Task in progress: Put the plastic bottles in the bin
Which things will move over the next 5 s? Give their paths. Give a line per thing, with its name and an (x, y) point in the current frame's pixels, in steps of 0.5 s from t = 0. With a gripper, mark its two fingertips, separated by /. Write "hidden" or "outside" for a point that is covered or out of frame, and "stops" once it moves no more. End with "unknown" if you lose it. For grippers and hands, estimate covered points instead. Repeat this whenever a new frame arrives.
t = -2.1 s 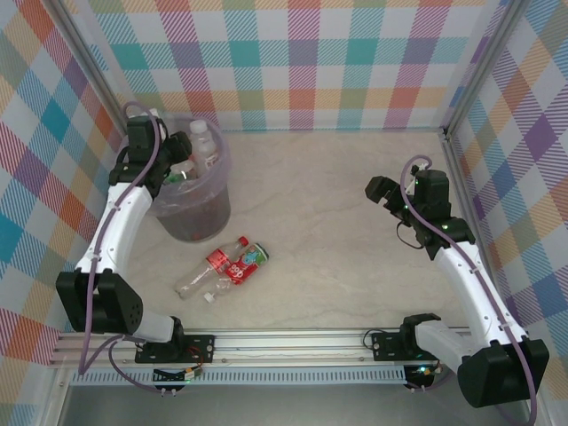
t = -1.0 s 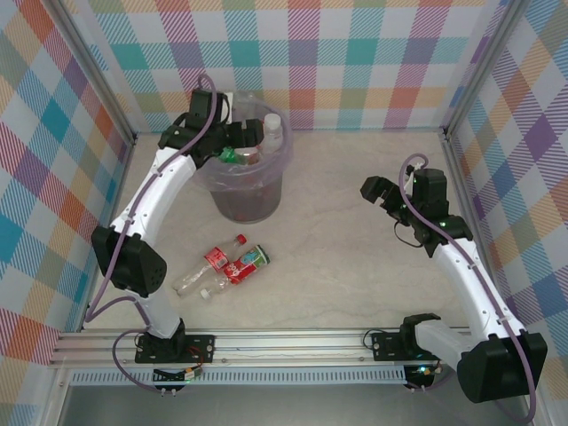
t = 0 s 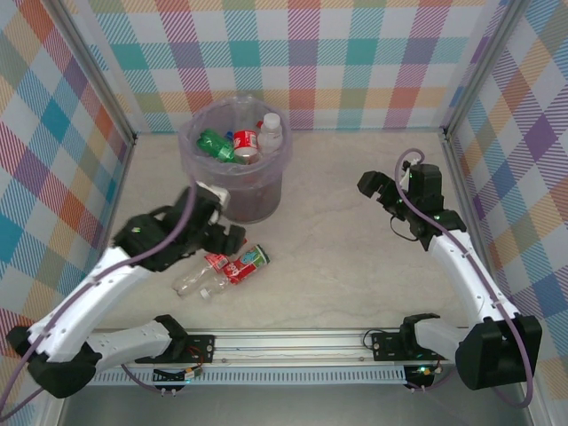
clear cola bottle with red cap: (209, 267) (209, 267) (209, 267) (210, 266) (212, 270) (217, 277) (226, 286) (233, 294) (240, 303) (241, 304) (237, 302)
bottle with red and green label: (237, 272) (237, 272) (241, 274) (257, 279) (262, 265) (243, 202) (214, 118) (213, 121) (223, 130) stops
robot's left gripper: (203, 222)/(237, 233) (231, 249)/(260, 259) (248, 256)/(273, 267) (265, 258)/(283, 268) (272, 243)/(289, 252) (271, 180)/(294, 189) (191, 78)/(216, 76) (203, 86)/(226, 85) (210, 106)/(240, 106) (210, 95)/(245, 98) (180, 85)/(222, 90)
robot's right gripper: (363, 181)/(386, 197) (368, 178)/(391, 193) (369, 179)/(392, 195) (372, 179)/(395, 195) (372, 179)/(395, 195) (371, 179)/(394, 195) (372, 183)/(395, 198) (372, 185)/(396, 201) (331, 207)/(354, 216) (271, 289)/(296, 295) (250, 279)/(274, 288)

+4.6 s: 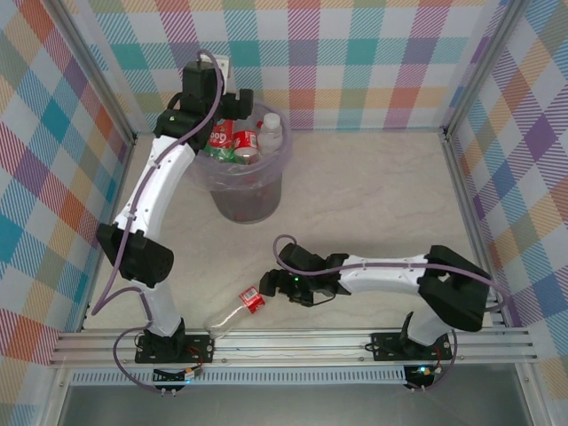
clear cola bottle with red cap: (241, 304) (236, 301) (231, 298) (228, 296) (231, 300) (235, 307) (237, 306) (232, 241) (221, 136) (184, 88) (193, 103)
robot's left gripper: (206, 90)/(242, 94) (169, 96)/(212, 99) (184, 183)/(220, 181) (183, 224)/(218, 221) (203, 238)/(238, 242) (227, 288)/(259, 298) (241, 291)/(264, 299) (254, 259)/(273, 266) (230, 117)/(250, 118) (162, 71)/(181, 62) (185, 91)/(198, 82)
robot's right gripper: (264, 291)/(289, 298) (251, 272)/(274, 281) (256, 262)/(274, 270) (254, 267)/(268, 272) (278, 251)/(295, 258) (336, 225)/(357, 236) (343, 226)/(368, 238) (353, 200)/(376, 214) (340, 176)/(358, 190) (347, 179)/(365, 191) (356, 182)/(376, 194)

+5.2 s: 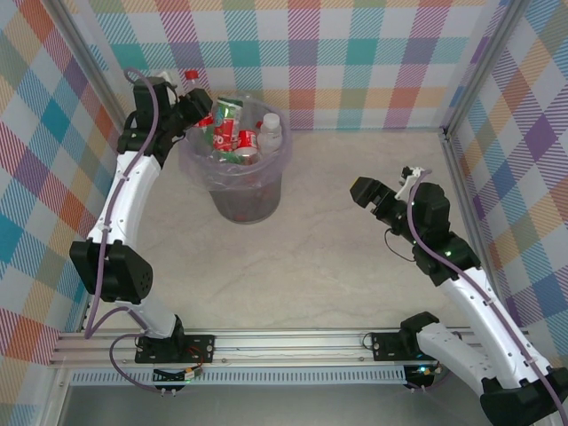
clear cola bottle with red cap: (201, 113) (210, 128) (210, 130) (202, 135) (202, 136) (203, 137) stops
bottle with red and green label: (225, 130) (230, 129) (233, 138) (238, 147) (240, 156) (237, 158) (234, 159) (230, 159) (224, 157) (219, 155) (218, 153)
green bottle: (221, 150) (222, 149) (223, 146) (224, 139) stops
robot's left gripper: (193, 107)/(206, 98) (204, 123)/(217, 116) (199, 120)/(221, 108) (179, 91)/(211, 79) (241, 128)/(270, 135) (235, 145)/(262, 152) (232, 144)/(259, 146) (224, 139)/(258, 141) (200, 121)/(236, 120) (204, 145)/(236, 146) (170, 121)/(212, 118)

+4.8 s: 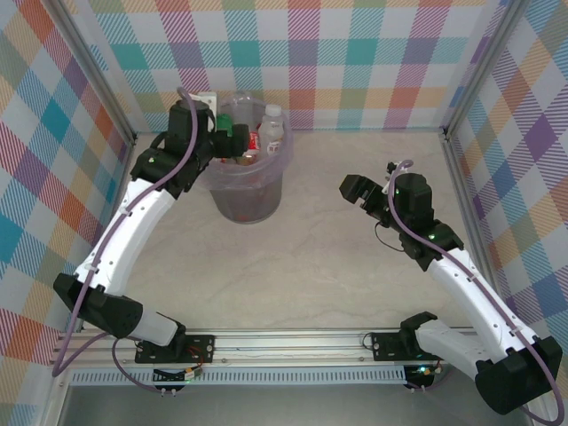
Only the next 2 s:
robot's left gripper: (202, 130)/(239, 130) (132, 176)/(170, 163) (147, 225)/(178, 210) (165, 218)/(195, 209) (173, 213)/(203, 207)
robot's right gripper: (344, 182)/(365, 193) (360, 186)/(393, 190) (373, 215)/(405, 215) (369, 206)/(400, 205) (382, 204)/(412, 206)

